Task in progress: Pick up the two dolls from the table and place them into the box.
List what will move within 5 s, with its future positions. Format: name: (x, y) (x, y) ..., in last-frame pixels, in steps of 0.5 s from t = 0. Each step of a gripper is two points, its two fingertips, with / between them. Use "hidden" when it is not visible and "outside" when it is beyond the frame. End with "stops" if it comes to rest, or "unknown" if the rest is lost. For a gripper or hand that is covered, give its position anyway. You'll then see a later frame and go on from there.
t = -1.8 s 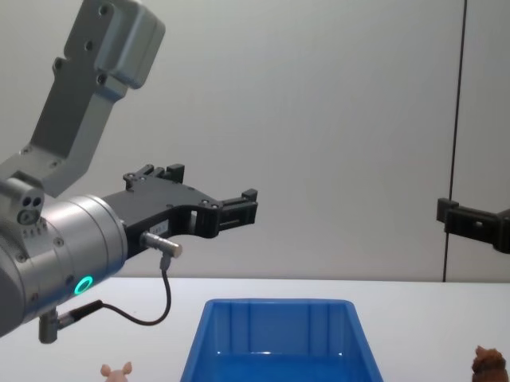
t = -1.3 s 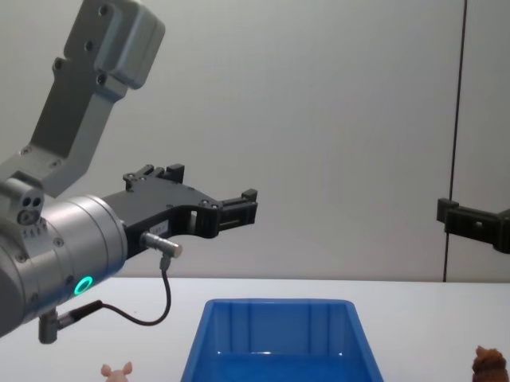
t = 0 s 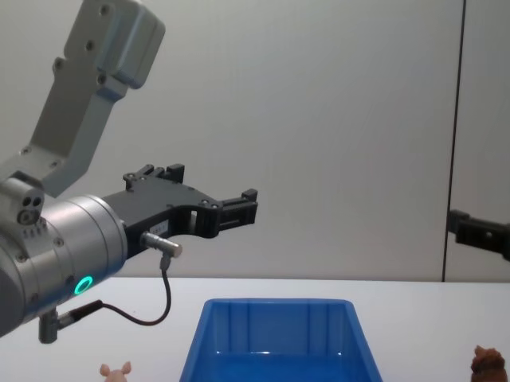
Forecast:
brown toy lion: (489, 369) (489, 369) (489, 369) (489, 369) (489, 369) (486, 369) (476, 367) (464, 340) (440, 307) (368, 290) (275, 347)
right gripper: (453, 221)/(508, 210) (477, 270)/(508, 258) (472, 317)/(508, 305) (466, 363)/(508, 352) outside outside outside outside (430, 319)/(459, 310) (361, 292)/(392, 283) (279, 293)/(326, 284)

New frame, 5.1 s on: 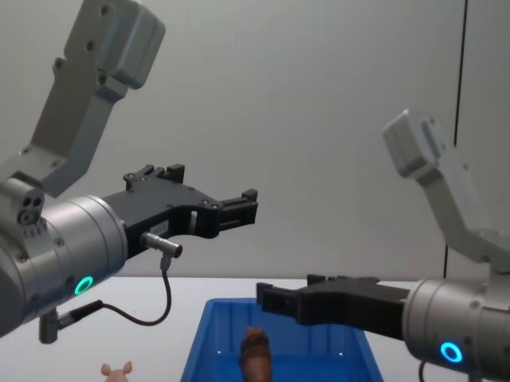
blue toy figure: hidden hidden hidden hidden hidden hidden hidden (406, 366) (371, 310) (324, 312) (306, 370)
right gripper: (262, 294)/(313, 284) (312, 305)/(371, 294) (362, 316)/(428, 304) (395, 350)/(462, 337) (396, 375)/(461, 365) (381, 380)/(445, 380) outside (390, 367)/(422, 364) (357, 301)/(388, 299) (316, 275)/(349, 270) (281, 299)/(327, 285)

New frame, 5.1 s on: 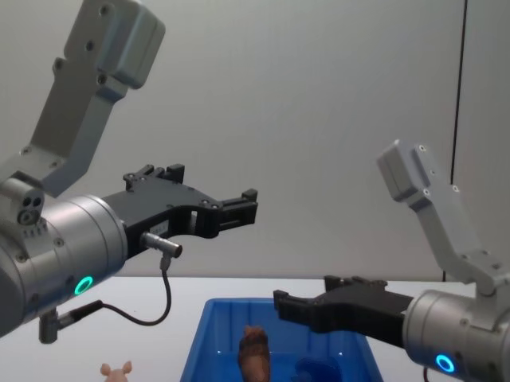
blue toy figure: (316, 372) (337, 379) stops
pink toy pig: (116, 376) (116, 376) (116, 376) (116, 376) hidden hidden hidden hidden (126, 364) (145, 334) (163, 304)
left gripper: (178, 173)/(252, 201) (178, 173)/(252, 201) (178, 173)/(252, 201) (172, 183)/(246, 209) (153, 233)/(224, 255) (131, 293)/(197, 311) (110, 353)/(171, 366) (103, 375)/(146, 380) (110, 369)/(139, 370) (133, 336)/(159, 339) (156, 304)/(178, 308)
right gripper: (279, 301)/(331, 286) (331, 292)/(396, 278) (395, 296)/(465, 283) (417, 297)/(489, 285) (423, 298)/(495, 286) (426, 298)/(498, 286) stops

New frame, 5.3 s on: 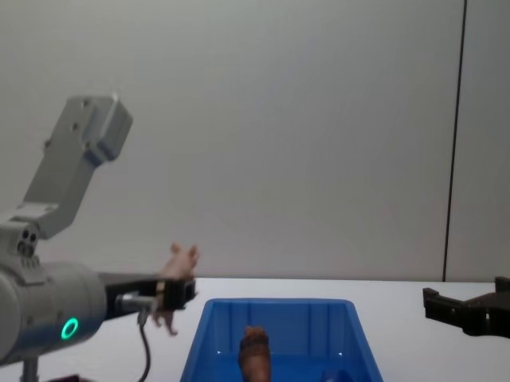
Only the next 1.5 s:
brown toy lion: (254, 358) (254, 358) (250, 357) (241, 355)
pink toy pig: (175, 286) (229, 242) (298, 369) hidden
left gripper: (170, 284)/(190, 290) (223, 241)/(241, 247) (256, 230)/(297, 239) (269, 234)/(334, 251)

